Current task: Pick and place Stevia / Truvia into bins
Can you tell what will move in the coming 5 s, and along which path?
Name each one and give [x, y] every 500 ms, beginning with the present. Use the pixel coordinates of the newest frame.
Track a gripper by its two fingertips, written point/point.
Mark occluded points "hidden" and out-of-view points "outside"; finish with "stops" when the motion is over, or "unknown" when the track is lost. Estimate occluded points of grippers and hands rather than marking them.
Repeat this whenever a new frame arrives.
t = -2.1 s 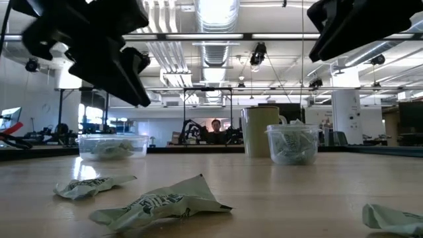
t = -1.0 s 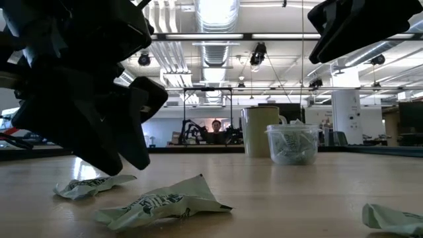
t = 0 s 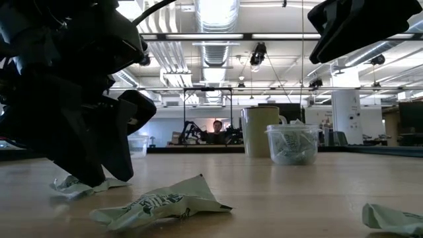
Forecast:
small green sweetener packet: [89, 186] [94, 181] [137, 136] [131, 98] [115, 116] [114, 140] [115, 144] stops
robot's left gripper: [125, 182]/[104, 185] [119, 181]/[118, 181] [150, 131]/[149, 131] [138, 84]/[138, 85] [113, 114]/[113, 114] [111, 114]/[111, 119] [115, 111]/[116, 119] stops
robot's right gripper: [319, 61]/[314, 61] [319, 61]/[314, 61] [319, 61]/[314, 62] [319, 61]/[314, 62] [319, 63]/[314, 63] [319, 63]/[314, 64] [360, 56]/[348, 60] outside outside outside outside

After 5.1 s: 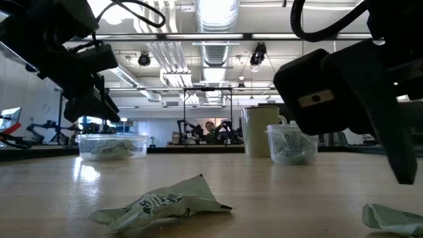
small green sweetener packet: [398, 221] [398, 221] [394, 236] [398, 235] [403, 235] [410, 236] [364, 140] [328, 121] [293, 101] [290, 116] [289, 123]
robot's right gripper: outside/[412, 165] outside/[411, 170] outside outside outside outside [397, 136]/[388, 136] [292, 72]/[291, 71] [285, 99]/[284, 99] [285, 113]/[285, 111] [283, 103]/[280, 98]

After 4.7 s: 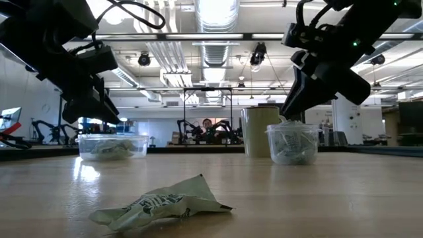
small green sweetener packet: hidden hidden hidden hidden hidden hidden hidden hidden [43, 103] [104, 90] [114, 122]
robot's left gripper: [117, 113]/[118, 120] [133, 114]/[130, 117] [155, 82]/[137, 77] [56, 113]/[10, 100] outside outside outside outside [69, 92]/[68, 93] [114, 80]/[115, 81] [114, 109]/[115, 110]
robot's right gripper: [286, 114]/[284, 111] [287, 86]/[282, 84] [317, 66]/[307, 66] [318, 65]/[310, 65] [314, 60]/[307, 61] [314, 61]/[307, 61] [313, 59]/[307, 60] stops

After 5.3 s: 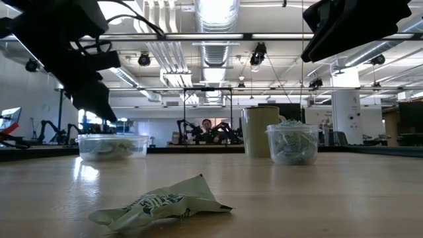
small green sweetener packet: hidden hidden hidden hidden hidden hidden hidden [96, 79] [109, 68] [114, 105] [105, 124]
robot's left gripper: [113, 115]/[115, 118] [121, 114]/[117, 113] [70, 102]/[38, 93] outside outside outside outside [75, 94]/[75, 94] [114, 56]/[114, 56] [115, 105]/[115, 105] [107, 117]/[108, 118]
robot's right gripper: [311, 59]/[305, 60] [311, 60]/[306, 60] [311, 60]/[306, 61] [311, 60]/[306, 61] [313, 66]/[308, 67] [314, 68]/[309, 69] stops

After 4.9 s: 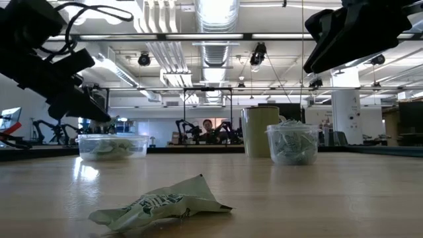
small green sweetener packet: [105, 122] [104, 130] [104, 138] stops
small green sweetener packet: [163, 205] [163, 205] [163, 205] [163, 205] [163, 205] [166, 208] [173, 153] [233, 103] [273, 92] [284, 101] [287, 115]
robot's left gripper: [108, 115]/[108, 116] [116, 103]/[118, 105] [119, 103]/[118, 105] [118, 105]/[117, 107] stops
robot's right gripper: [313, 71]/[308, 71] [306, 58]/[300, 59] [267, 17]/[256, 20] [201, 110]/[174, 112] [202, 184]/[160, 177] [206, 201]/[186, 196] [187, 158]/[185, 158] [246, 101]/[245, 101] [276, 87]/[276, 87] [288, 103]/[288, 103] [290, 120]/[290, 120]

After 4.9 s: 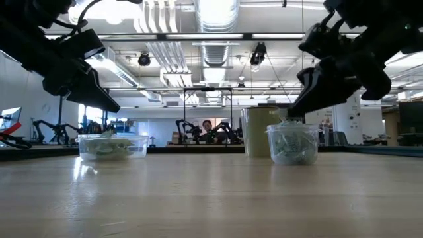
small green sweetener packet: [286, 113] [289, 122] [290, 126] [292, 125] stops
robot's left gripper: [118, 107]/[118, 109] [118, 107]/[118, 108] [118, 107]/[118, 108] [118, 107]/[118, 108] [125, 98]/[124, 99] [142, 60]/[142, 60] [142, 53]/[141, 53] [116, 53]/[113, 51] [108, 54]/[103, 52] [109, 67]/[104, 66] [108, 64]/[104, 63]
robot's right gripper: [289, 114]/[289, 114] [289, 131]/[289, 131] [288, 128]/[286, 127] [288, 111]/[284, 111] [291, 83]/[287, 84] [323, 9]/[315, 14] [350, 12]/[343, 16] [358, 20]/[352, 24] [359, 26]/[353, 29] [357, 34]/[349, 38] [358, 30]/[351, 33]

